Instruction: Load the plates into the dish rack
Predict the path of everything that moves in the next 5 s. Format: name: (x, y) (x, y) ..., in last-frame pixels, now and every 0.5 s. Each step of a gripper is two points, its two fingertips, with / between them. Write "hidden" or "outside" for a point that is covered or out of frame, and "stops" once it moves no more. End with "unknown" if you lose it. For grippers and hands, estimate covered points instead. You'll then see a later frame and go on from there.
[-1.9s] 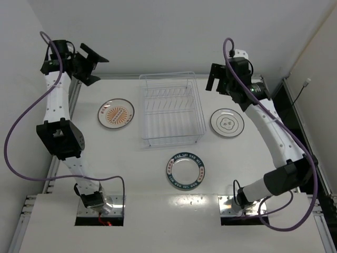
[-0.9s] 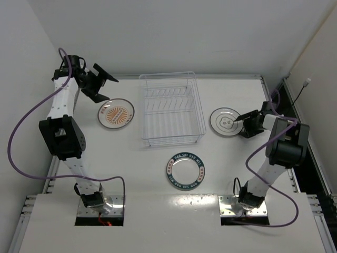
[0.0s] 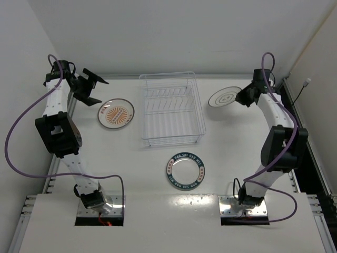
white plate with thin dark rings: (225, 97) (222, 114) (215, 120) (214, 118) (217, 113) (212, 81) (201, 85) (194, 88) stops
robot's left gripper: (102, 101)/(108, 84) (102, 101)/(108, 84) (103, 101)/(108, 84) (104, 103)/(109, 86) (104, 106)/(110, 89) stops
robot's right gripper: (237, 99)/(237, 99) (234, 118)/(234, 118) (227, 131)/(227, 131) (224, 130)/(226, 133) (225, 124)/(226, 124) (227, 80)/(227, 80) (213, 80)/(213, 80) (203, 84)/(204, 84) (208, 82)/(218, 82) (214, 92)/(222, 94) (196, 82)/(201, 84)

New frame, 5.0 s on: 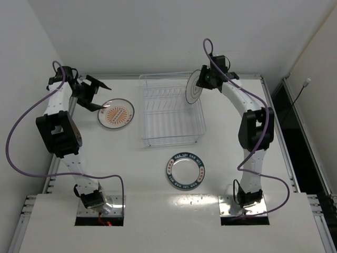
white plate with thin dark rings: (194, 86) (190, 90) (188, 92) stops
green-rimmed plate with lettering: (185, 171) (185, 171) (185, 171) (184, 170) (182, 170) (184, 164) (204, 114) hidden hidden (182, 93) (182, 93)
robot's left gripper: (105, 107)/(110, 90) (105, 107)/(110, 90) (105, 107)/(110, 90) (104, 107)/(110, 90) (104, 113)/(110, 96) (102, 119)/(109, 101) (101, 120)/(108, 102) (97, 119)/(104, 102) (96, 122)/(104, 104) (97, 123)/(105, 105) (96, 125)/(104, 108)
robot's right gripper: (197, 84)/(200, 85) (194, 88)/(195, 88) (203, 88)/(214, 89) (204, 164)/(213, 170) (195, 171)/(199, 175) (199, 170)/(199, 170) (221, 114)/(221, 114) (200, 73)/(200, 73) (188, 79)/(188, 79) (185, 92)/(186, 92) (180, 79)/(194, 79)

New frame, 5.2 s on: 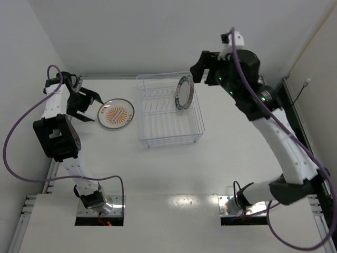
orange sunburst plate: (116, 113) (116, 113) (117, 113) (119, 111) (114, 88) (117, 71) (143, 77) (158, 81) (181, 74) (181, 93) (179, 90)
robot's left gripper: (95, 120)/(102, 105) (88, 120)/(96, 108) (94, 123)/(101, 111) (105, 117)/(106, 116) (101, 103)/(101, 103) (99, 71)/(99, 71) (132, 83)/(132, 83) (142, 90)/(142, 90) (125, 100)/(130, 90) (124, 100)/(128, 90) (119, 102)/(123, 92)
robot's right gripper: (192, 69)/(208, 69) (204, 98)/(220, 97) (208, 101)/(224, 101) (210, 103)/(227, 102) (205, 99)/(221, 98) (179, 91)/(185, 98) (162, 89)/(164, 97) (166, 95)/(166, 95) (197, 82)/(197, 82) (192, 99)/(192, 99) (183, 94)/(186, 94)

